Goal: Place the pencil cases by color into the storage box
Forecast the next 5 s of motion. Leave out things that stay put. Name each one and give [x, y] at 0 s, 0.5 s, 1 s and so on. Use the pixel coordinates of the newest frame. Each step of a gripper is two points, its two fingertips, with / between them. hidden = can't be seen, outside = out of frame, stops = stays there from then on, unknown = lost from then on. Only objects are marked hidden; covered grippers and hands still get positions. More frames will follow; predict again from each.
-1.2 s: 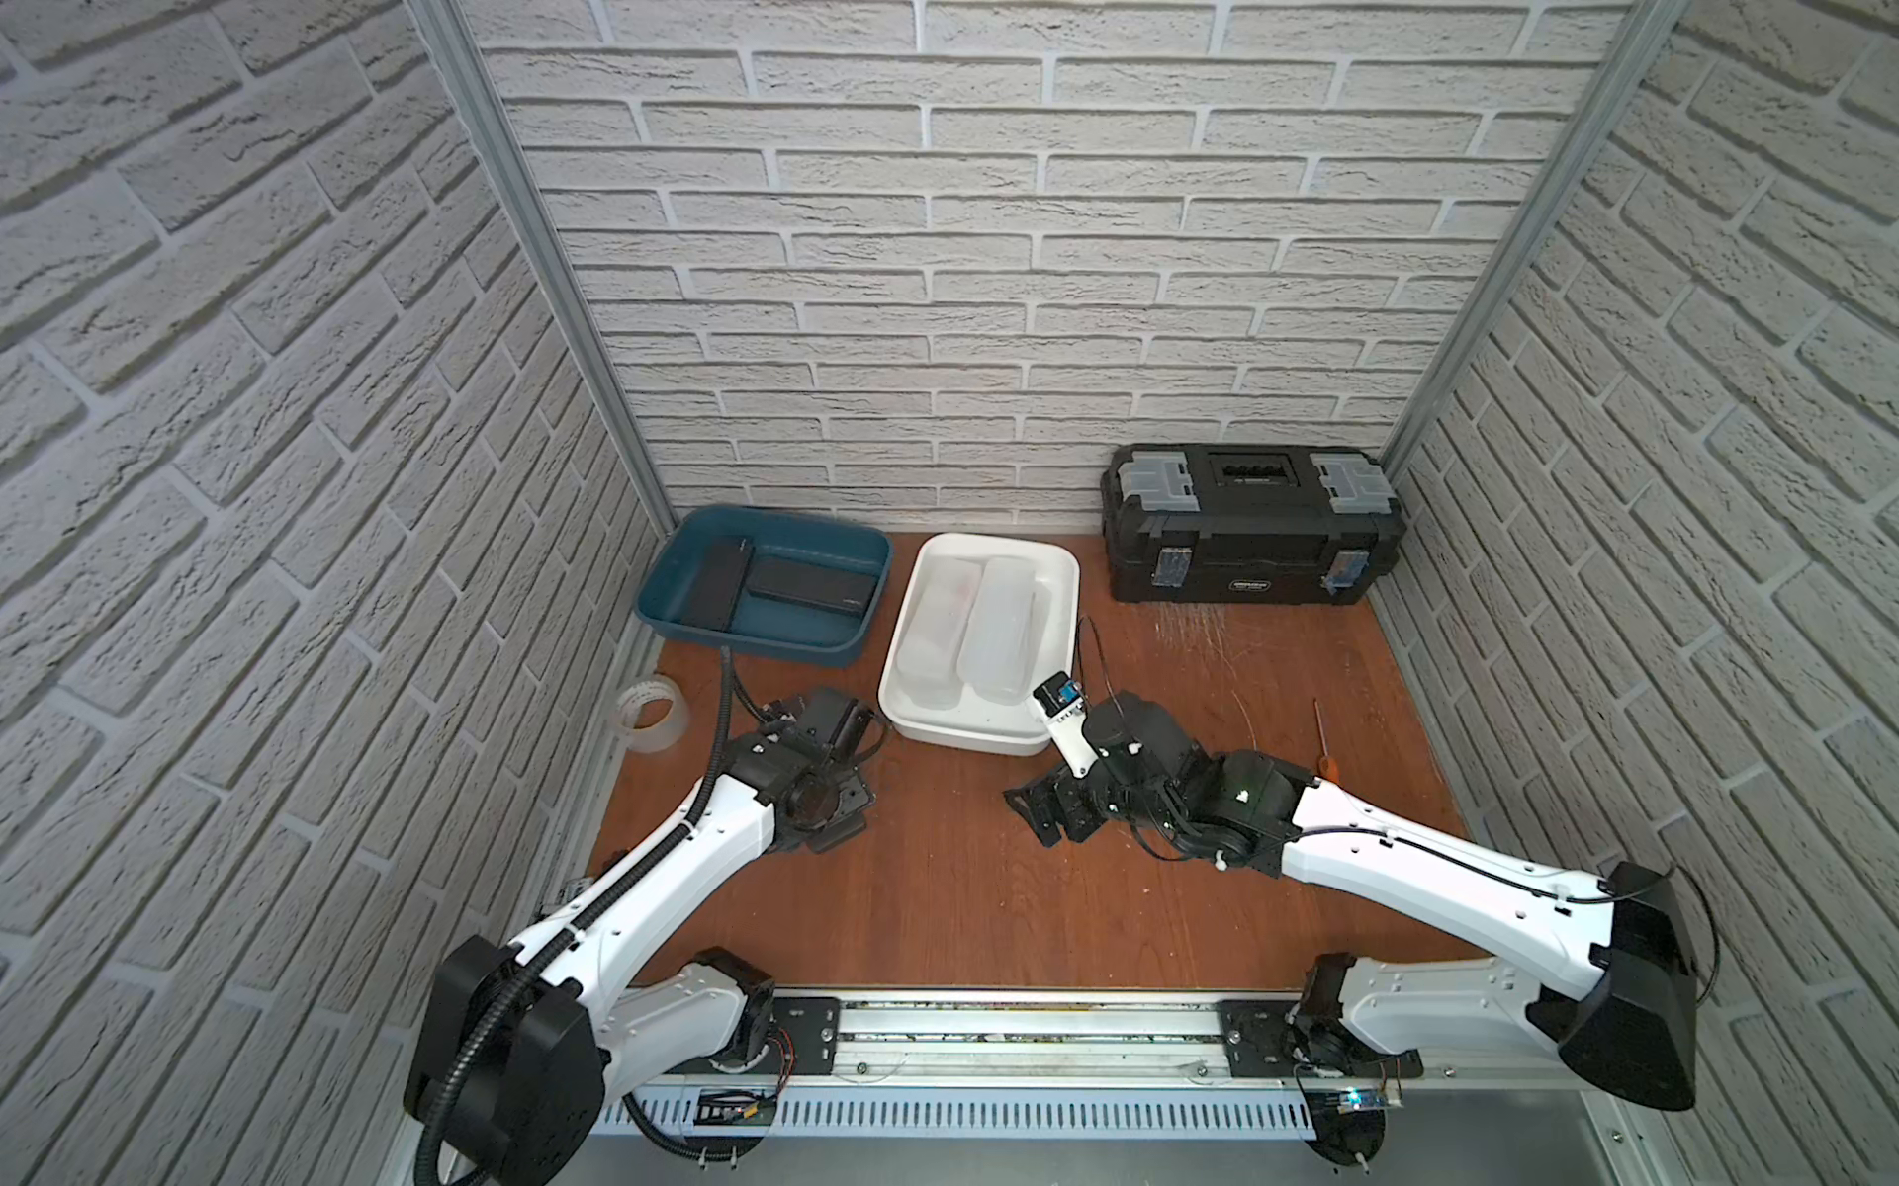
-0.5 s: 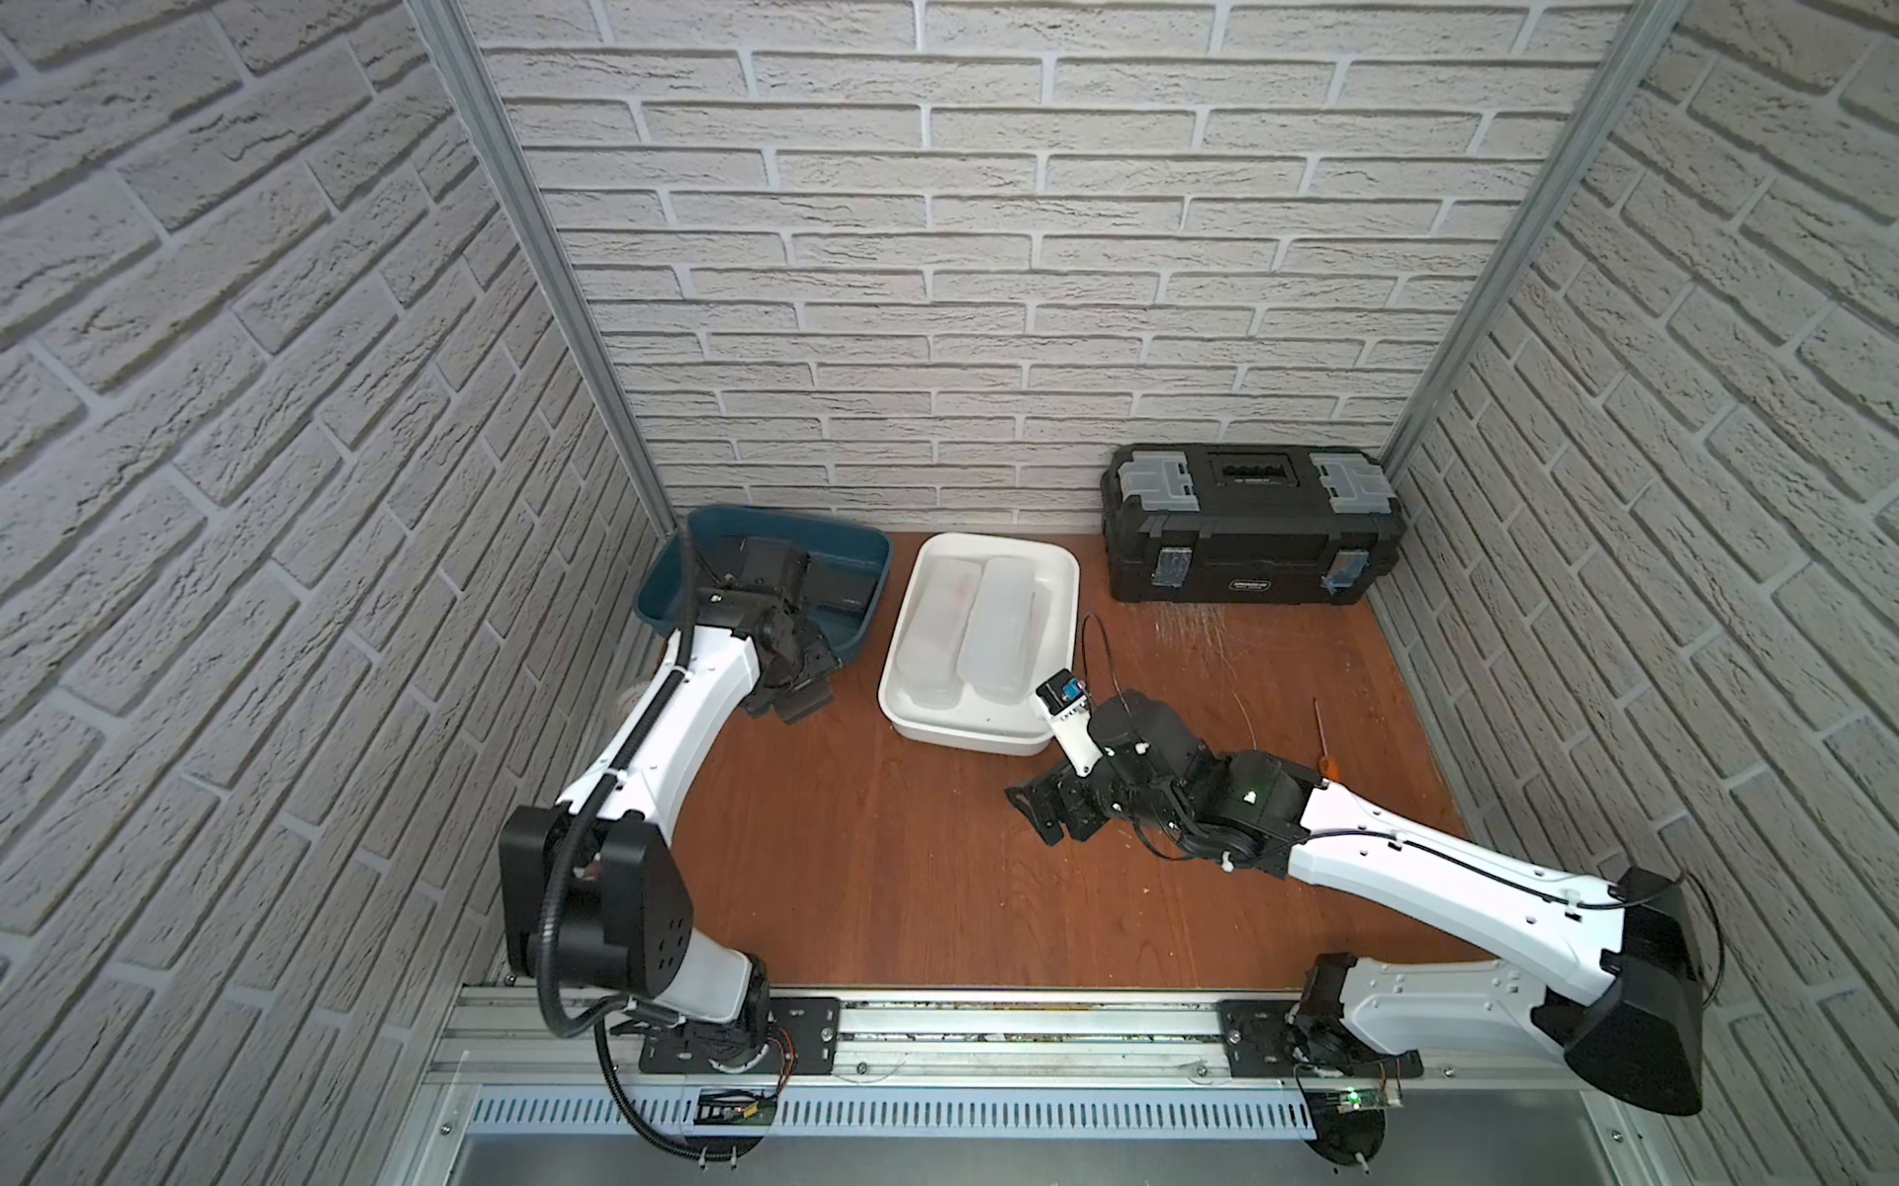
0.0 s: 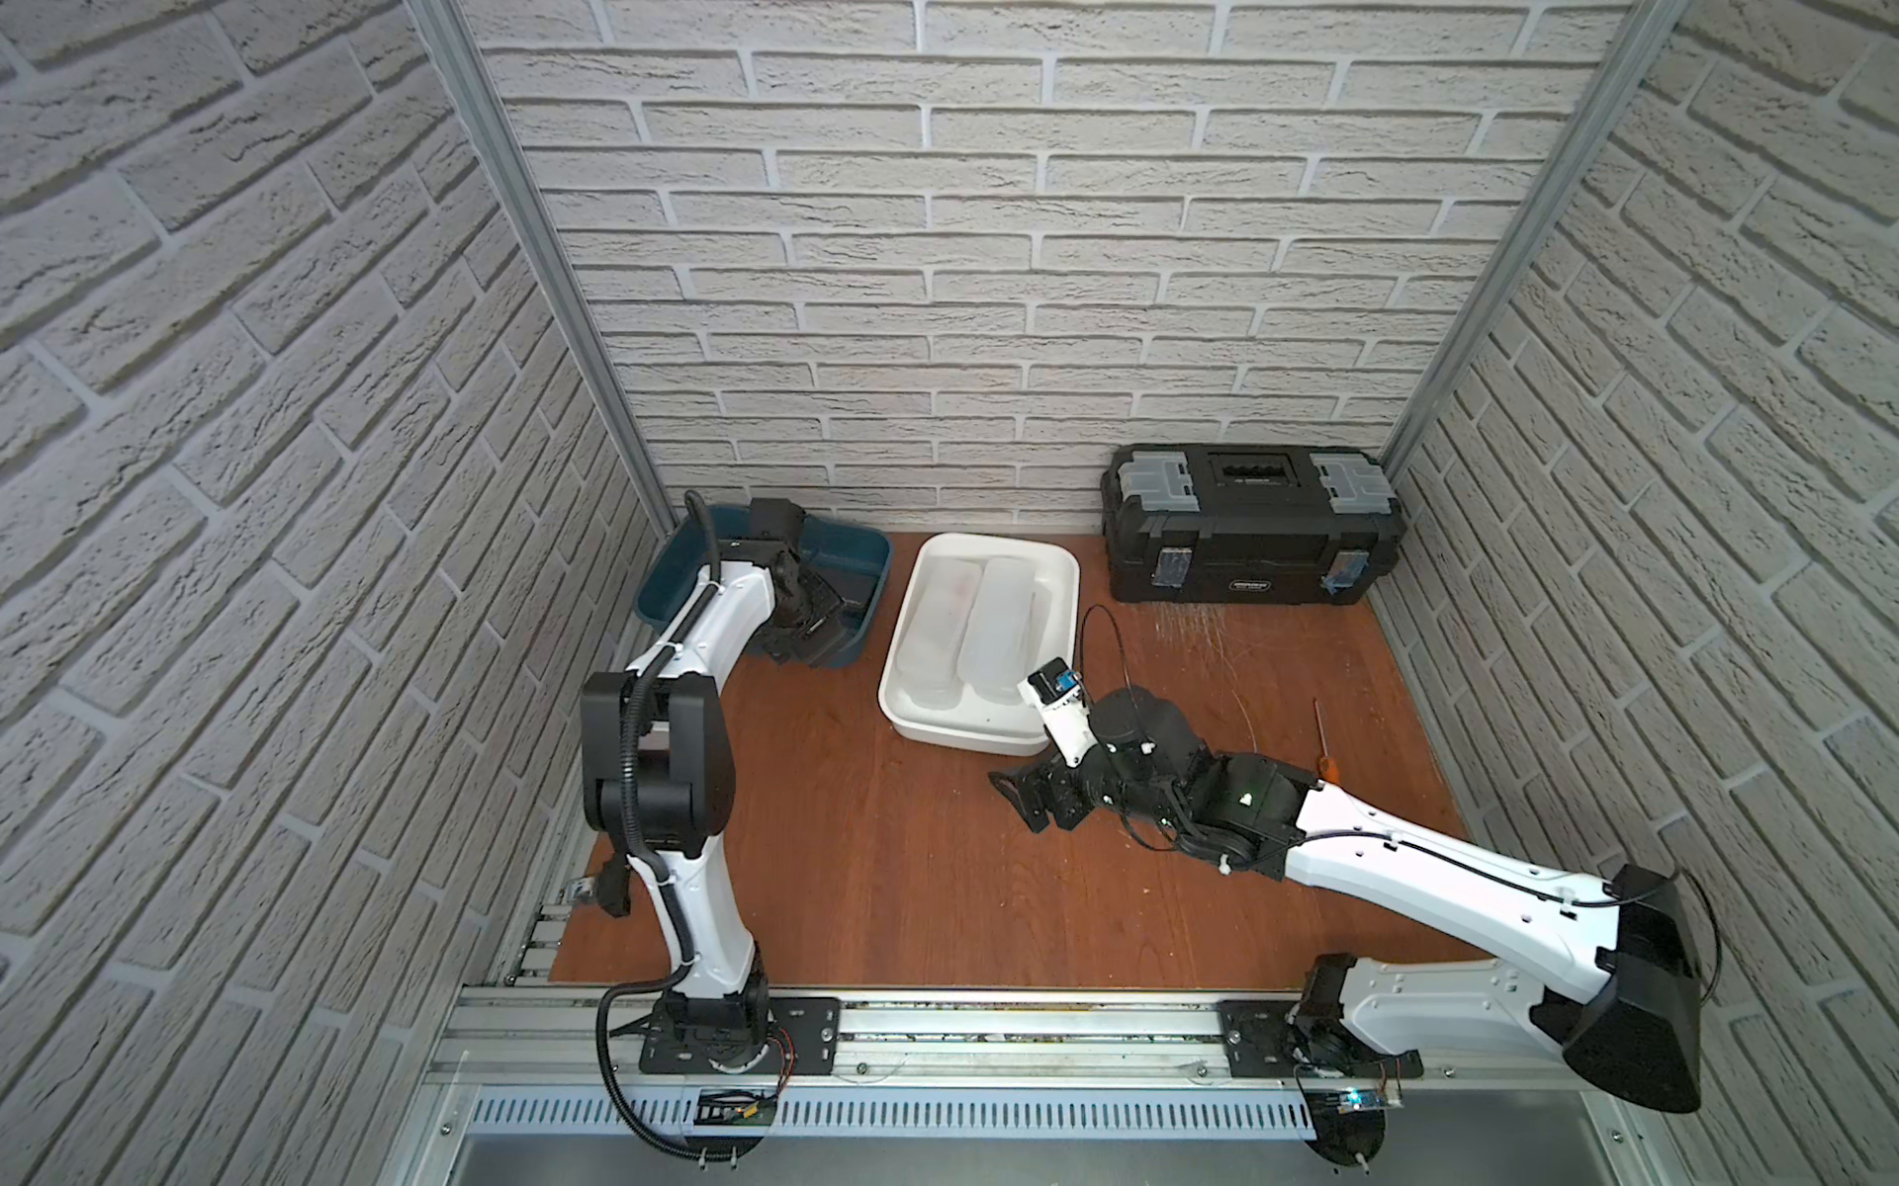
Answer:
robot's left gripper: [795, 646]/[832, 613] [806, 631]/[835, 594] [804, 645]/[827, 606] [809, 637]/[827, 598] [810, 639]/[827, 599] [814, 646]/[832, 602] [813, 640]/[836, 591] [809, 649]/[833, 596] [803, 605]/[837, 551] [783, 535]/[845, 497] [757, 549]/[829, 533]
robot's right gripper: [991, 777]/[1044, 733] [974, 761]/[1026, 707] [976, 765]/[1027, 712] [980, 766]/[1031, 712] [981, 765]/[1033, 711] [981, 764]/[1033, 711] [981, 765]/[1033, 712] [980, 766]/[1031, 713] [982, 769]/[1034, 716] [1037, 688]/[1103, 652] [1117, 615]/[1196, 592]

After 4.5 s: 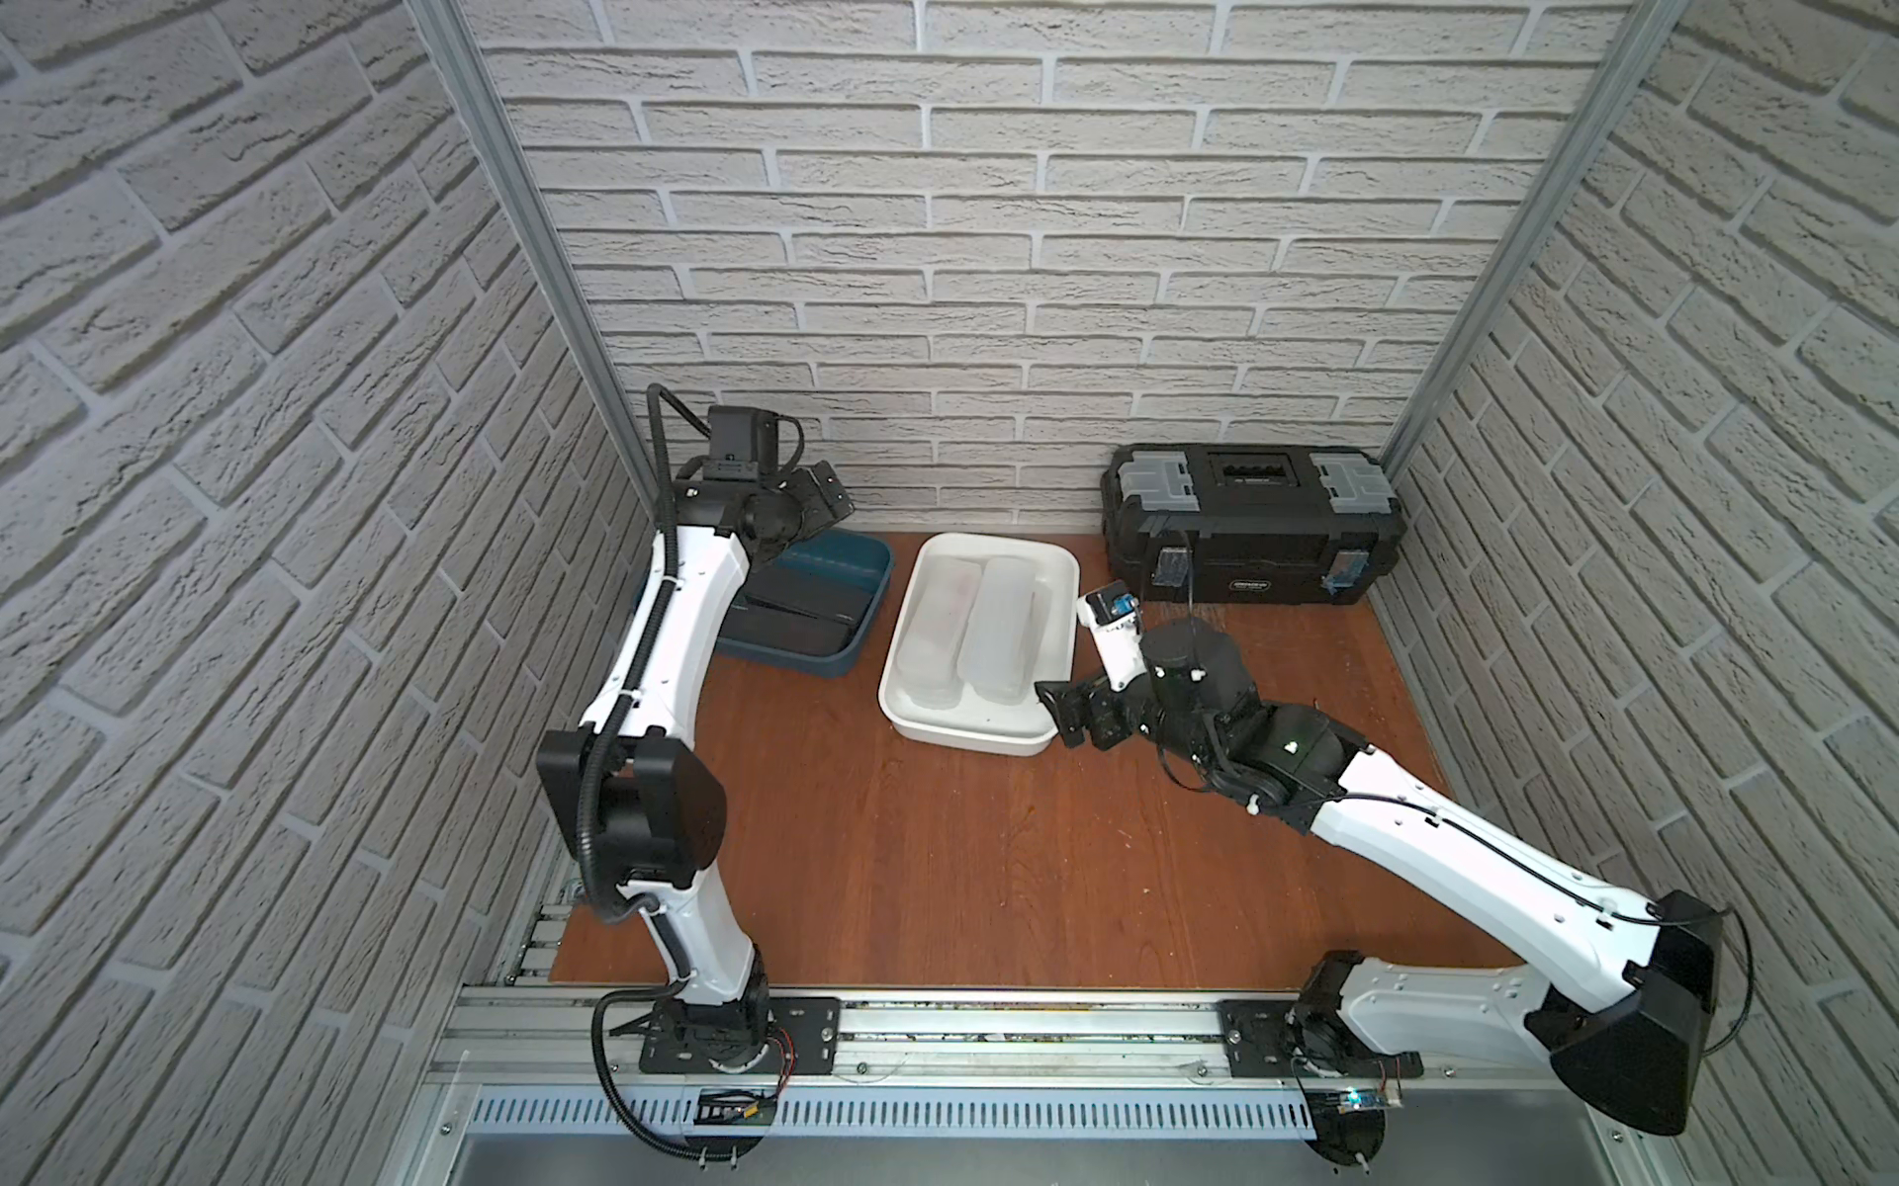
robot's left gripper: [783, 535]/[845, 497] [757, 549]/[829, 533] [736, 603]/[813, 600] [709, 673]/[786, 668] [699, 688]/[774, 679] [676, 696]/[748, 679] [685, 695]/[753, 678] [725, 704]/[793, 698] stops
robot's right gripper: [1037, 688]/[1103, 652] [1117, 615]/[1196, 592] [1224, 642]/[1310, 639] [1217, 688]/[1297, 686] [1234, 693]/[1309, 701] [1237, 679]/[1311, 689] [1241, 678]/[1315, 690] [1230, 677]/[1304, 685] [1209, 676]/[1281, 677] stops

